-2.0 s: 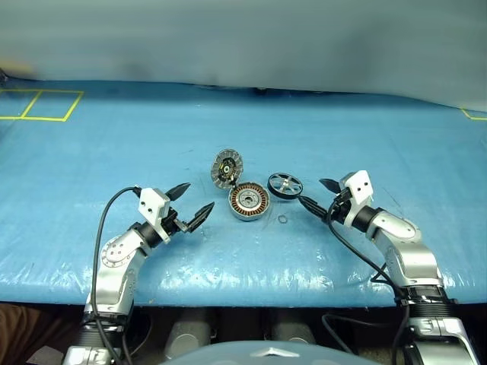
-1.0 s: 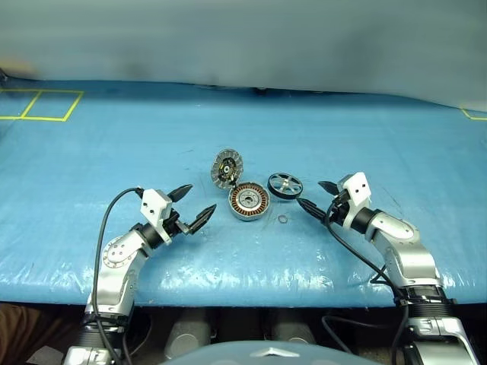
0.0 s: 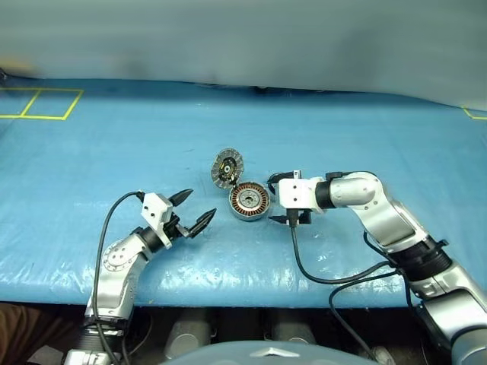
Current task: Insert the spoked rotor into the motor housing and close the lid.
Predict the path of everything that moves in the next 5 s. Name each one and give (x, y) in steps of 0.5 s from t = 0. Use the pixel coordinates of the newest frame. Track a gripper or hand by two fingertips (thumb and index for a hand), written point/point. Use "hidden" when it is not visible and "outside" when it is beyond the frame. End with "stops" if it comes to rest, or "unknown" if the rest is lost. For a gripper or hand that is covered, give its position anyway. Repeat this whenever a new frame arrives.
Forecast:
motor housing with copper coils: (249, 201) (249, 201) (245, 206) (241, 211) (235, 217) (227, 217) (220, 220) (220, 221) stops
round motor lid: (227, 168) (227, 168) (226, 171) (225, 175) (226, 178) (227, 176) (218, 179) (212, 182) stops
left gripper: (193, 189)/(217, 208) (191, 192)/(214, 211) (189, 196)/(212, 214) (187, 200)/(211, 218) (183, 206)/(207, 224) (177, 212)/(201, 229) (175, 212)/(199, 230) (174, 215)/(197, 234) (173, 217)/(194, 239) (181, 221)/(199, 246) (183, 217)/(202, 244)
right gripper: (267, 181)/(268, 217) (252, 197)/(263, 230) (245, 202)/(256, 232) (239, 207)/(249, 233) (231, 214)/(239, 236) (223, 215)/(219, 235) (218, 217)/(212, 240) (243, 206)/(229, 231) (275, 197)/(260, 217) (284, 205)/(270, 219) (274, 211)/(272, 217)

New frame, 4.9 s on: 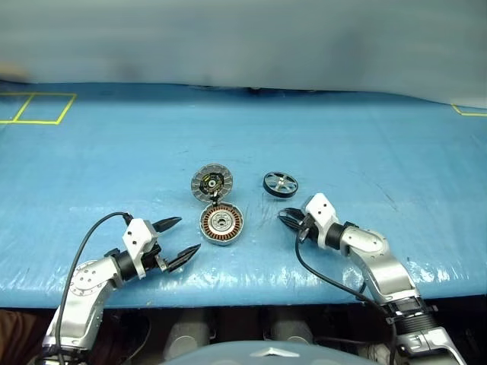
small metal ring washer: (281, 215) (250, 214) (227, 219) (220, 221) stops
left gripper: (182, 217)/(201, 244) (188, 216)/(205, 243) (190, 220)/(206, 250) (191, 222)/(207, 252) (190, 223)/(207, 252) stops
right gripper: (280, 211)/(278, 217) (250, 209)/(247, 217) (227, 216)/(226, 225) (219, 217)/(218, 224) (218, 217)/(217, 224) (221, 211)/(216, 227) (233, 203)/(230, 210) (286, 174)/(285, 177) (286, 180)/(284, 183) (285, 184)/(284, 187) (285, 188)/(283, 191)

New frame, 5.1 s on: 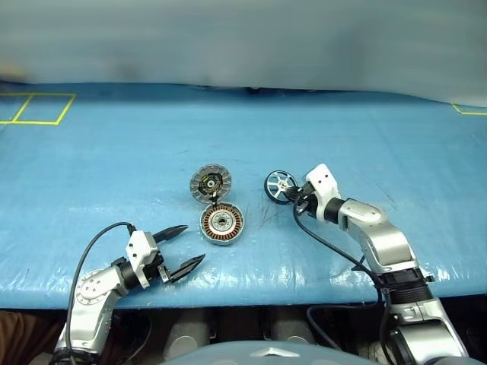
spoked rotor: (282, 187) (285, 190) (286, 191) (269, 199) (252, 207) (237, 211) (234, 211) (233, 212) (230, 213) (226, 214) (222, 216)
right gripper: (285, 189)/(284, 192) (284, 193)/(283, 196) (283, 195)/(281, 198) (266, 200)/(265, 204) (248, 205)/(249, 210) (233, 208)/(235, 214) (230, 208)/(232, 214) (229, 209)/(230, 215) (228, 208)/(230, 217) (227, 205)/(230, 221) (225, 201)/(230, 225)

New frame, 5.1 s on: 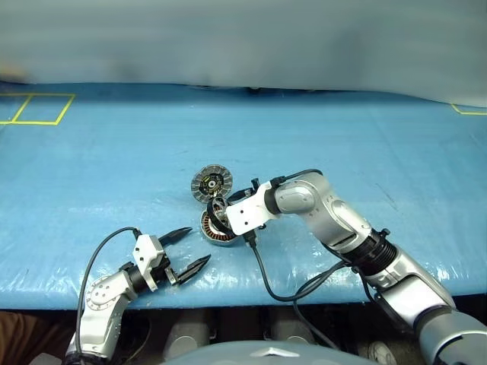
right gripper: (225, 201)/(230, 226) (221, 202)/(225, 227) (216, 203)/(220, 227) (216, 195)/(213, 217) (220, 204)/(217, 223) (222, 207)/(219, 221) (221, 213)/(220, 217) (218, 213)/(218, 217) (220, 208)/(218, 219) stops

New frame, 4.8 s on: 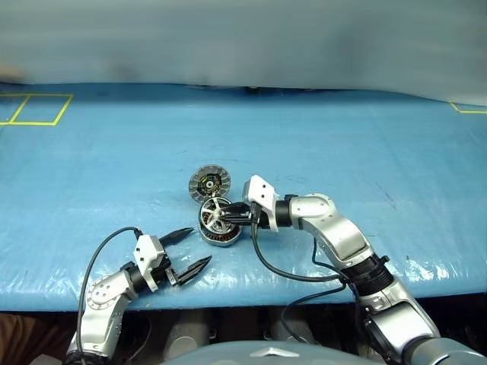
round motor lid: (211, 183) (211, 183) (211, 183) (211, 183) (211, 183) (211, 183) (211, 183) (211, 183) (213, 183) (217, 193) (221, 206)
left gripper: (194, 228)/(212, 255) (194, 228)/(212, 256) (194, 228)/(212, 256) (193, 228)/(211, 256) (191, 229)/(210, 256) (189, 229)/(208, 256) (189, 229)/(208, 256) (169, 219)/(187, 234) (168, 184)/(174, 188) (185, 191)/(187, 194) (205, 210)/(207, 213)
right gripper: (221, 208)/(219, 217) (222, 210)/(220, 220) (224, 212)/(222, 222) (224, 210)/(222, 224) (222, 212)/(220, 221) (220, 214)/(219, 217) (243, 184)/(242, 187) (247, 177)/(246, 180) (254, 196)/(254, 199) (263, 199)/(262, 202) (270, 197)/(269, 200)

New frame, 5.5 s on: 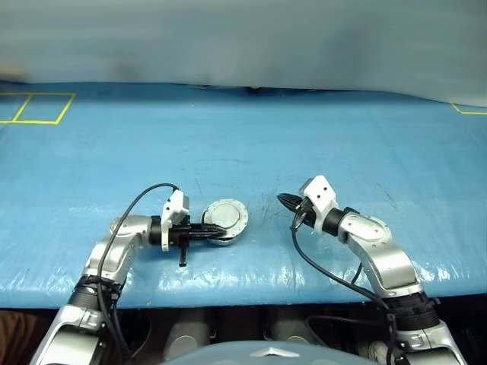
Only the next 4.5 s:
round motor lid: (226, 218) (227, 219) (226, 219) (225, 217) (216, 194) (218, 181) (221, 179) (220, 181) (216, 202) (215, 221)
left gripper: (225, 229)/(226, 233) (214, 219)/(215, 223) (201, 230)/(201, 233) (200, 233)/(200, 236) (198, 230)/(199, 232) (194, 223)/(196, 225) (193, 220)/(194, 223) (192, 222)/(193, 225) (191, 227)/(193, 229) (186, 233)/(187, 235)
right gripper: (278, 195)/(277, 198) (260, 196)/(259, 199) (242, 201)/(234, 215) (244, 200)/(233, 217) (270, 186)/(255, 203) (282, 181)/(264, 197) (265, 179)/(257, 187) (234, 172)/(233, 175) (216, 191)/(215, 194) (212, 214)/(212, 218)
human hand: outside (465, 227)/(447, 214) (288, 181)/(271, 171) (236, 230)/(204, 203) (212, 194)/(194, 187) (269, 146)/(256, 144) outside outside outside outside

